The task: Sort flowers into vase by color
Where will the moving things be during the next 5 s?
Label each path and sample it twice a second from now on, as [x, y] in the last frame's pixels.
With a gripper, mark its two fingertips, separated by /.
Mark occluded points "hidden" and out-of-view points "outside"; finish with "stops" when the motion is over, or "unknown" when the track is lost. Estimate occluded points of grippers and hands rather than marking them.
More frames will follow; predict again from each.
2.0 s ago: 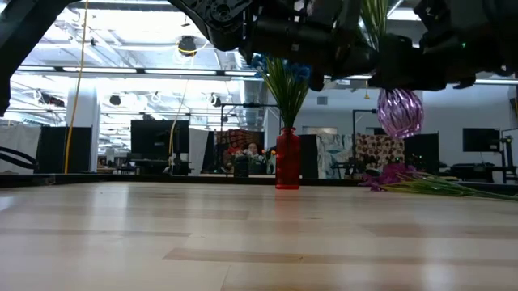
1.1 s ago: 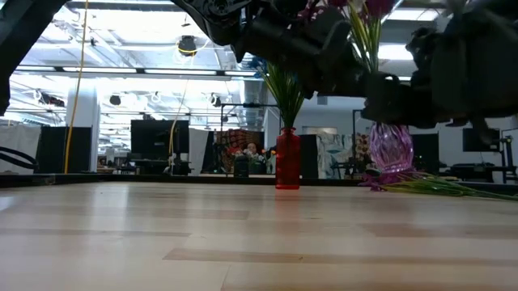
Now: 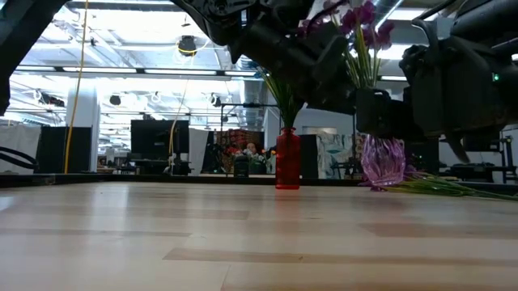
purple glass vase: [380, 151] [380, 151] [379, 149] [379, 148] [379, 146] [378, 145] [378, 145] [377, 144] [376, 142] [372, 143] [371, 146]
purple flower bunch: [353, 65] [353, 63] [355, 58] [354, 56] [354, 55] [353, 54] [355, 52] [357, 50] [361, 48] [372, 44] [379, 46]
purple flower bunch: [369, 63] [370, 61] [367, 56] [368, 54] [369, 52] [370, 51] [376, 50] [382, 47] [386, 46] [398, 45] [400, 47]
robot's left gripper: [355, 110]/[366, 105] [358, 109]/[371, 100] [359, 111]/[372, 102] [358, 116]/[371, 107] [363, 112]/[376, 103] [364, 113]/[373, 106] [364, 113]/[372, 107] [366, 111]/[372, 106] [369, 106]/[379, 99] [372, 103]/[381, 97] [370, 105]/[377, 101]
robot's right gripper: [355, 125]/[368, 127] [356, 125]/[369, 126] [352, 122]/[364, 122] [353, 120]/[365, 121] [352, 118]/[364, 120] [349, 116]/[362, 118] [348, 116]/[363, 118] [348, 115]/[363, 117] [348, 114]/[362, 116] [347, 115]/[362, 116] [347, 119]/[361, 121]

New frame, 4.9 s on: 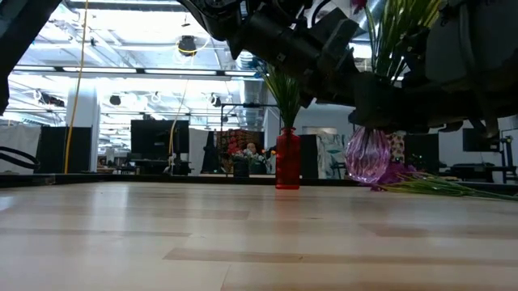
purple glass vase: [372, 144] [369, 154] [367, 160] [367, 160] [367, 160] [367, 161] [368, 161] [372, 161] [391, 161] [398, 161] [404, 162]
purple flower bunch: [380, 44] [375, 53] [372, 61] [369, 63] [367, 65] [366, 68] [357, 62] [354, 61] [371, 61] [378, 61] [381, 61]
purple flower bunch: [401, 45] [393, 52] [391, 58] [391, 58] [391, 58] [388, 59] [382, 58] [378, 57] [404, 55] [417, 54] [426, 53]
robot's left gripper: [372, 104]/[378, 100] [365, 107]/[375, 102] [363, 106]/[373, 102] [340, 106]/[349, 103] [305, 86]/[308, 83] [273, 80]/[275, 76] [273, 82]/[274, 77] [272, 82]/[274, 79] [270, 87]/[271, 83] stops
robot's right gripper: [347, 116]/[362, 118] [345, 131]/[359, 132] [344, 138]/[358, 139] [344, 138]/[358, 139] [344, 138]/[358, 139] [340, 156]/[362, 155] [340, 164]/[365, 160] [344, 165]/[370, 162] [357, 150]/[385, 151] [369, 159]/[396, 156] [378, 153]/[404, 152]

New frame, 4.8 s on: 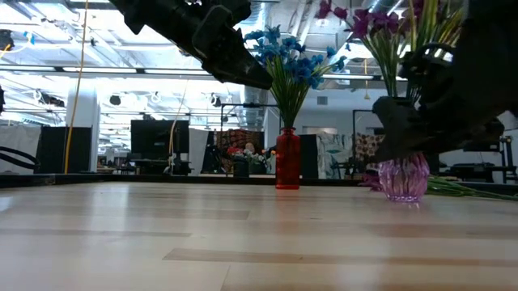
robot's left gripper: [270, 87]/[271, 83] [270, 87]/[271, 83] [270, 87]/[271, 83] [270, 87]/[271, 83] [270, 87]/[271, 83] [271, 85]/[271, 82] [273, 81]/[274, 79] [274, 80]/[275, 77] [274, 79]/[274, 78] [277, 80]/[277, 78] [279, 77]/[279, 75]
robot's right gripper: [376, 159]/[403, 156] [377, 141]/[402, 141] [398, 146]/[419, 140] [437, 161]/[456, 150] [481, 167]/[500, 152] [494, 110]/[509, 106] [509, 127]/[507, 124] [487, 144]/[496, 137] [470, 145]/[477, 135] [486, 120]/[489, 124] [512, 115]/[514, 127]

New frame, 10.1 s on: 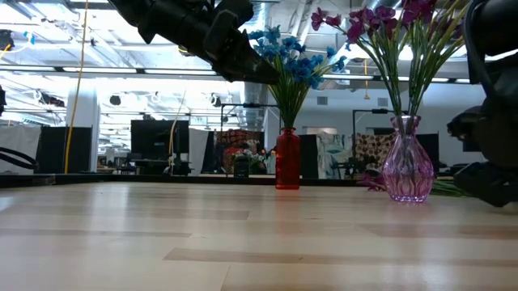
robot's left gripper: [277, 82]/[278, 78] [276, 84]/[277, 79] [270, 92]/[271, 88] stops
robot's right gripper: outside outside outside outside outside outside outside outside [496, 183]/[496, 183] [497, 188]/[497, 187] [490, 192]/[490, 192]

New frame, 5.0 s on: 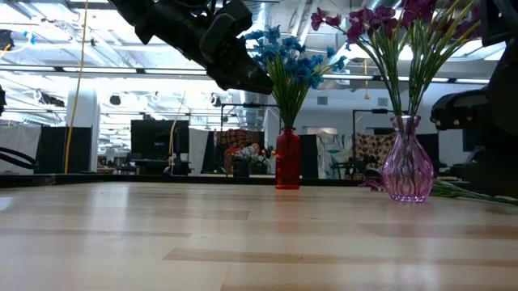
purple flower bunch: [428, 186] [428, 186] [429, 186] [429, 186] [428, 186] [428, 186] [428, 187] [427, 187] [431, 187] [444, 186] [460, 185]
robot's right gripper: [490, 192]/[490, 192] [490, 192]/[490, 192] [491, 203]/[491, 203] [514, 211]/[514, 210] [516, 184]/[516, 180] [511, 200]/outside outside outside outside outside outside

